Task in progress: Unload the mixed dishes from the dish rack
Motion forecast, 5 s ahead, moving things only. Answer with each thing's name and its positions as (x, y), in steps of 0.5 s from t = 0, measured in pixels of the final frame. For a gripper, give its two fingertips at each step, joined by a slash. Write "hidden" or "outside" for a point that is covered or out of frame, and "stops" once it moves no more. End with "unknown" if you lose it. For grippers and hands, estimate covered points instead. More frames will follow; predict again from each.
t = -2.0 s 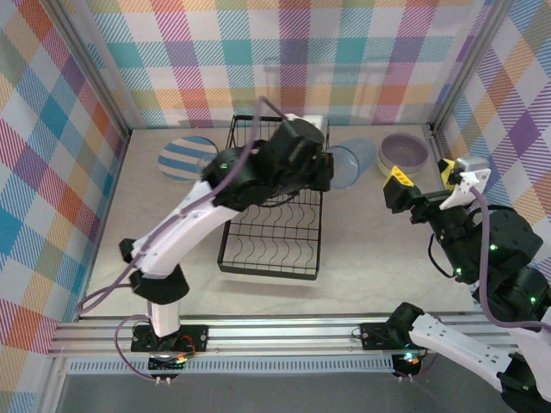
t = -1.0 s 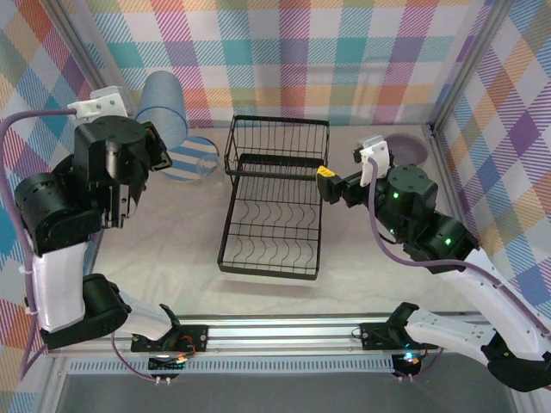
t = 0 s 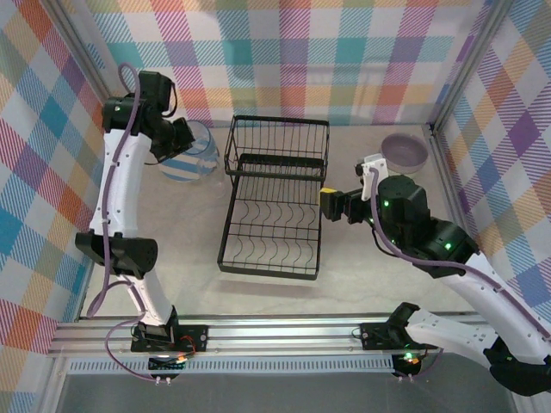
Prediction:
translucent blue cup: (196, 141) (203, 147) (205, 151) (206, 154) (208, 158) (211, 162) stops
robot's left gripper: (183, 149)/(184, 148) (190, 153)/(192, 152) (191, 156)/(192, 156) (191, 159)/(193, 159) (192, 164)/(193, 163) (197, 169)/(198, 169) (195, 165)/(204, 161) (178, 151)/(208, 135) (171, 175)/(194, 162) (206, 255)/(225, 248) (219, 248)/(232, 244)
robot's right gripper: (325, 190)/(360, 180) (331, 202)/(366, 195) (334, 208)/(368, 202) (335, 212)/(369, 206) (336, 213)/(370, 208) (334, 222)/(366, 215) (335, 224)/(367, 217) (335, 224)/(367, 217) (331, 227)/(363, 224) (314, 245)/(341, 246) (316, 245)/(331, 247)

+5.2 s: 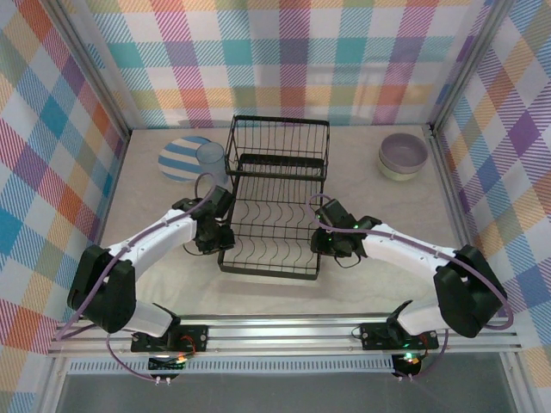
black wire dish rack: (275, 197) (284, 191) (288, 169) (293, 163) stops
robot's left gripper: (221, 248)/(228, 247) (236, 247)/(237, 247) (246, 226)/(246, 226) (249, 219)/(249, 219) (250, 216)/(257, 215) (242, 205)/(271, 197) (183, 198)/(216, 188) (156, 229)/(190, 221) (156, 222)/(188, 215) (164, 221)/(195, 215) (167, 213)/(196, 208)
robot's right gripper: (316, 246)/(327, 247) (331, 238)/(331, 238) (334, 213)/(334, 213) (336, 208)/(336, 208) (336, 207)/(341, 208) (335, 182)/(361, 192) (369, 193)/(401, 200) (374, 209)/(407, 213) (367, 214)/(400, 215) (362, 225)/(394, 224) (362, 223)/(392, 222)

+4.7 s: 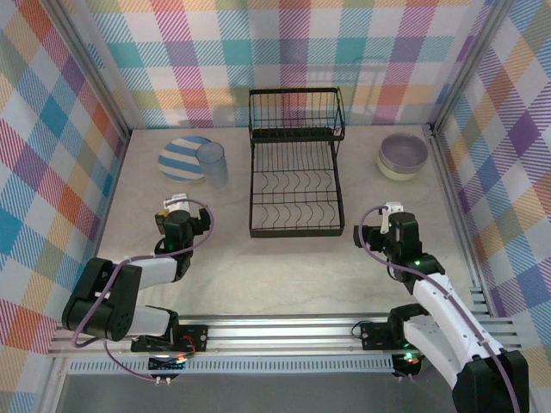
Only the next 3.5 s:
robot's right gripper: (361, 227)/(391, 226) (362, 219)/(392, 219) (365, 207)/(393, 207) (362, 199)/(389, 199) stops

